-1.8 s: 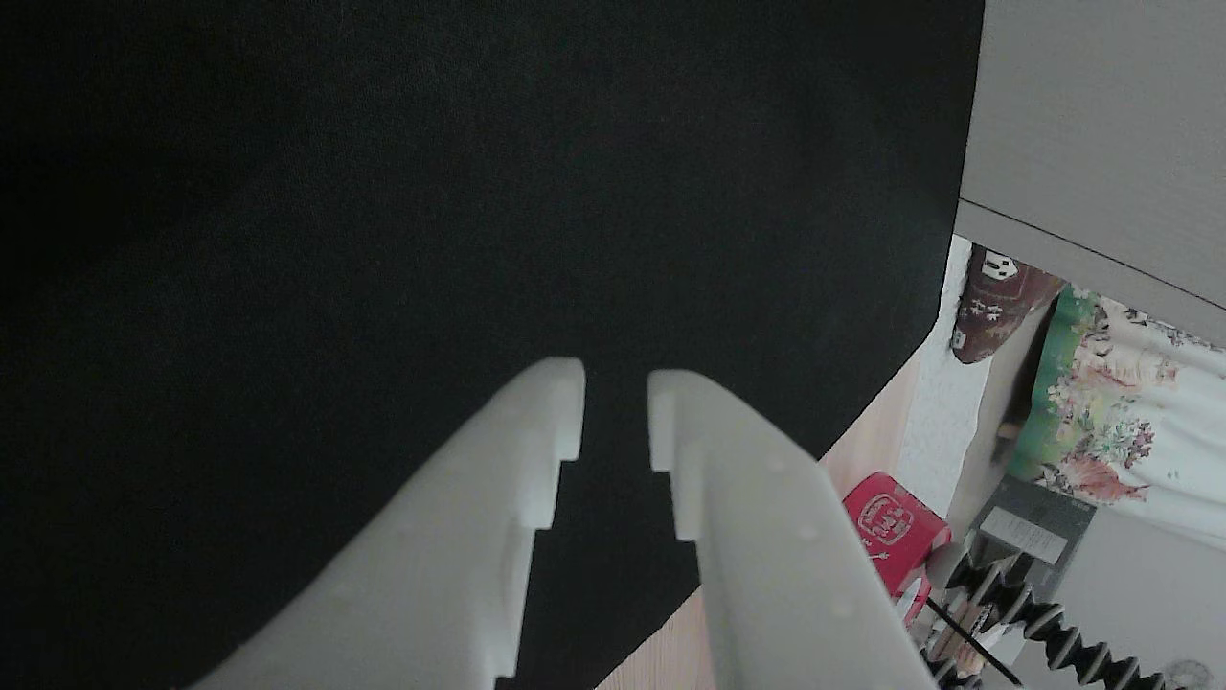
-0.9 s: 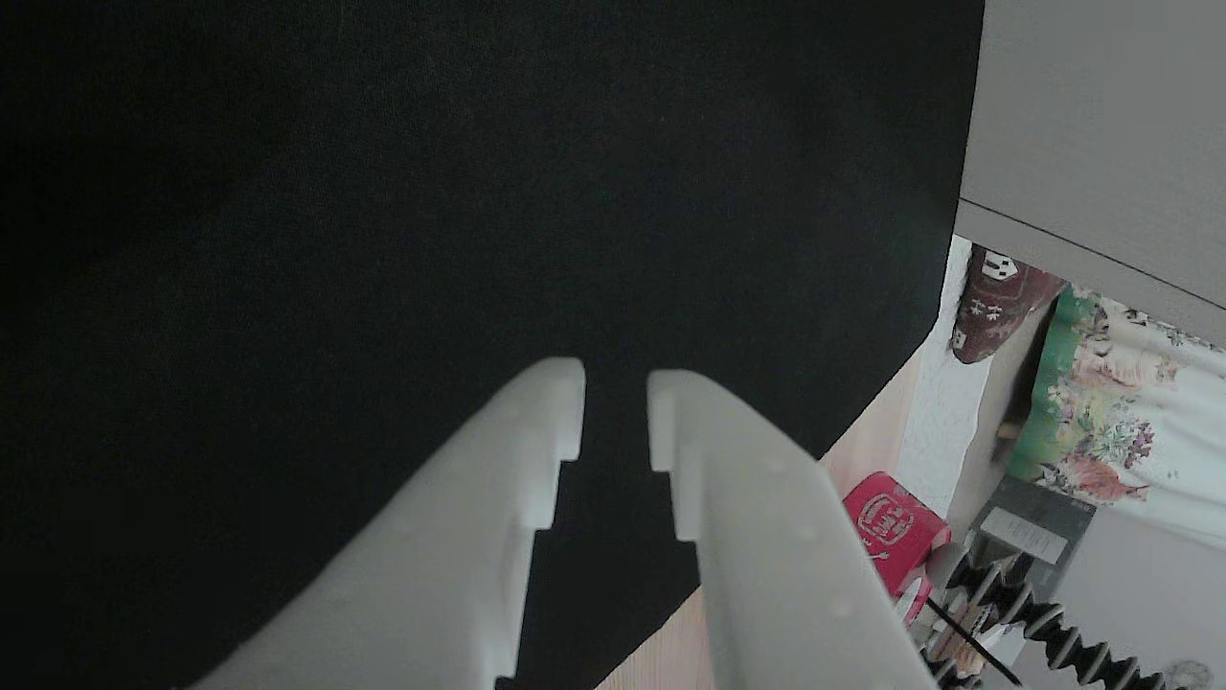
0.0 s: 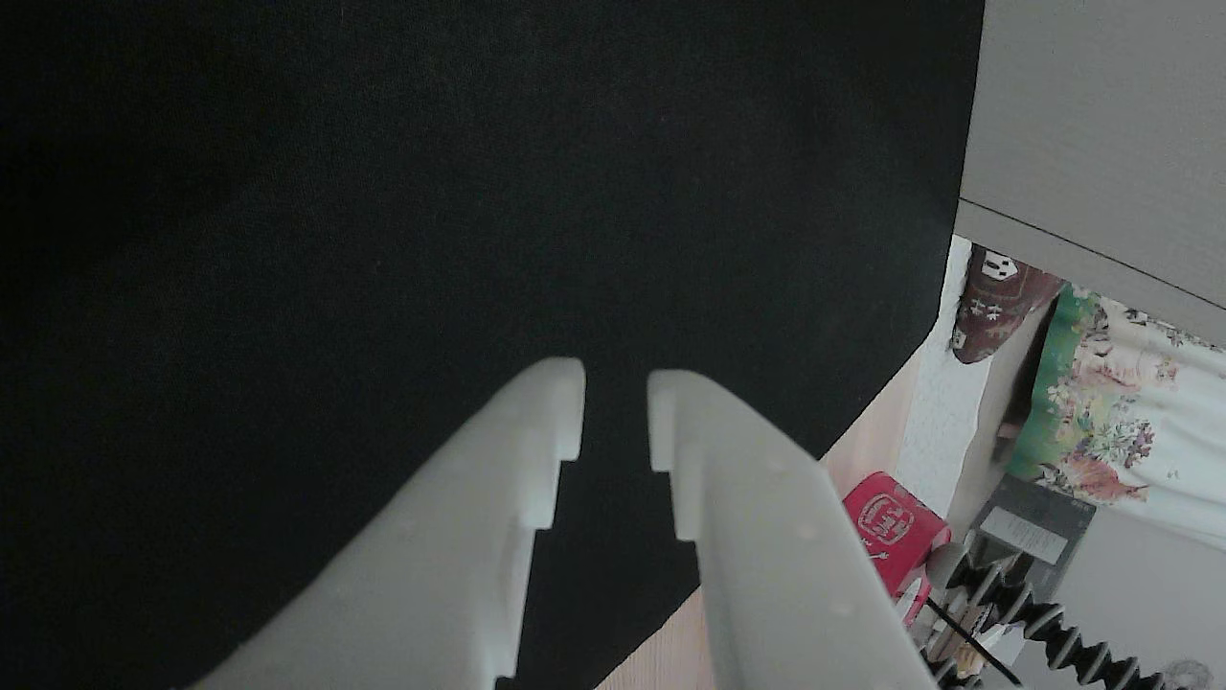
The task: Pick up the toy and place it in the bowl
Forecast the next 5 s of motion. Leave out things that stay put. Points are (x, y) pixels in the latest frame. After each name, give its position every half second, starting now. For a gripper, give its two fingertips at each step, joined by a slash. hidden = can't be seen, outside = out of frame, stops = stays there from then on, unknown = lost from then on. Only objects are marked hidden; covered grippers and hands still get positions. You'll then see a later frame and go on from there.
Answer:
red meat cube toy: hidden hidden hidden hidden hidden hidden hidden (515, 169) (537, 216) (546, 205) (550, 176)

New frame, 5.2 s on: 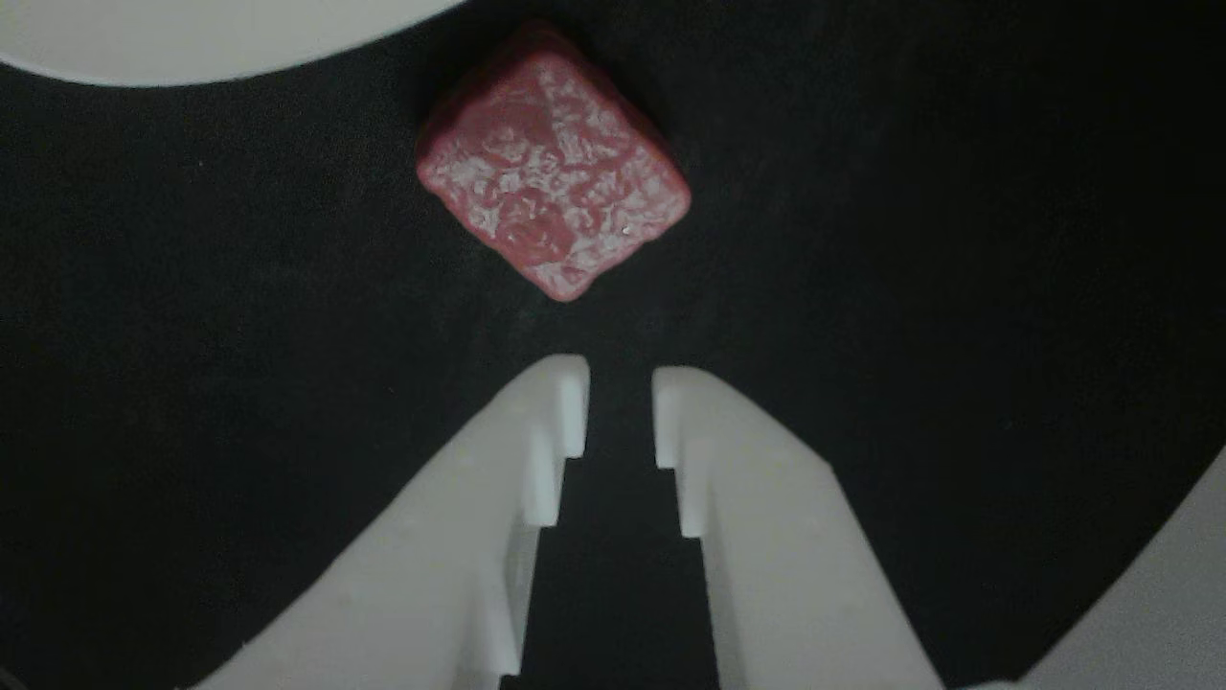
red meat cube toy: (552, 165) (592, 201) (676, 203) (750, 224) (850, 259) (898, 363) (800, 400) (723, 387) (715, 380) stops
white gripper: (575, 358)/(665, 370) (575, 358)/(667, 370) (575, 358)/(667, 370) (575, 358)/(1066, 407) (575, 358)/(1147, 414) (575, 358)/(1147, 414) (572, 358)/(999, 390) (567, 357)/(873, 376) (565, 357)/(852, 376) stops

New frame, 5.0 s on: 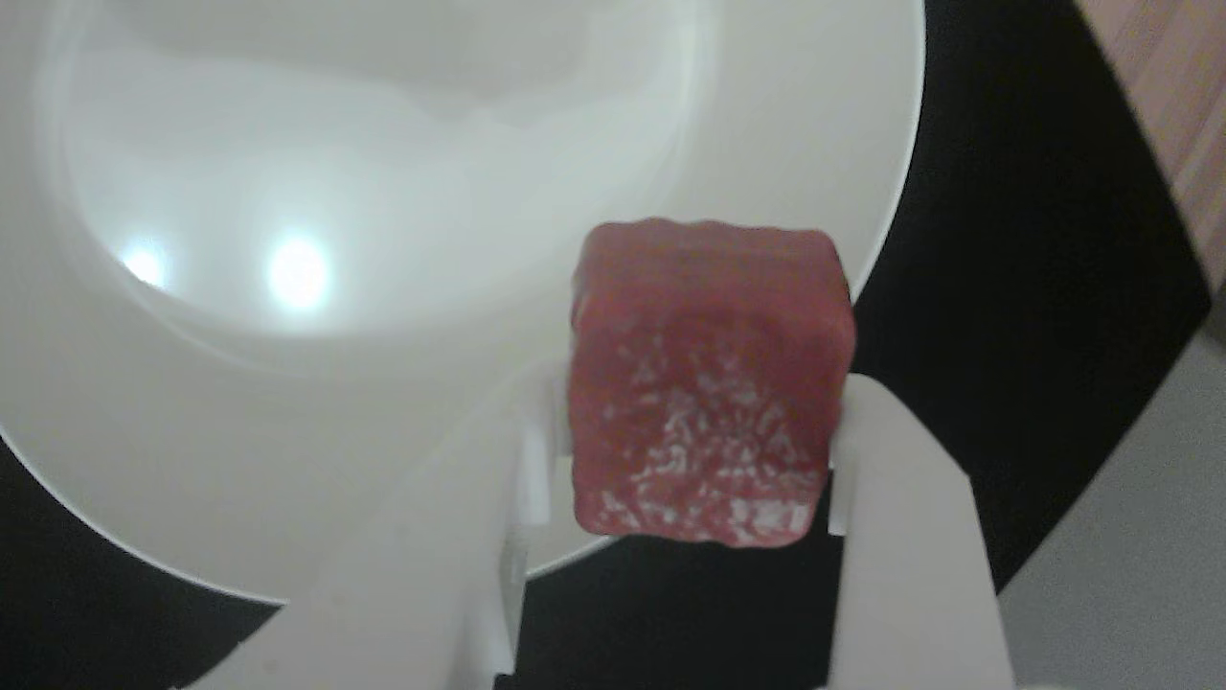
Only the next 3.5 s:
red meat cube toy: (709, 381) (713, 380) (443, 71) hidden hidden hidden hidden hidden
white gripper: (561, 358)/(849, 378) (565, 360)/(852, 380) (570, 362)/(752, 370) (571, 362)/(681, 374) (571, 365)/(664, 379) stops

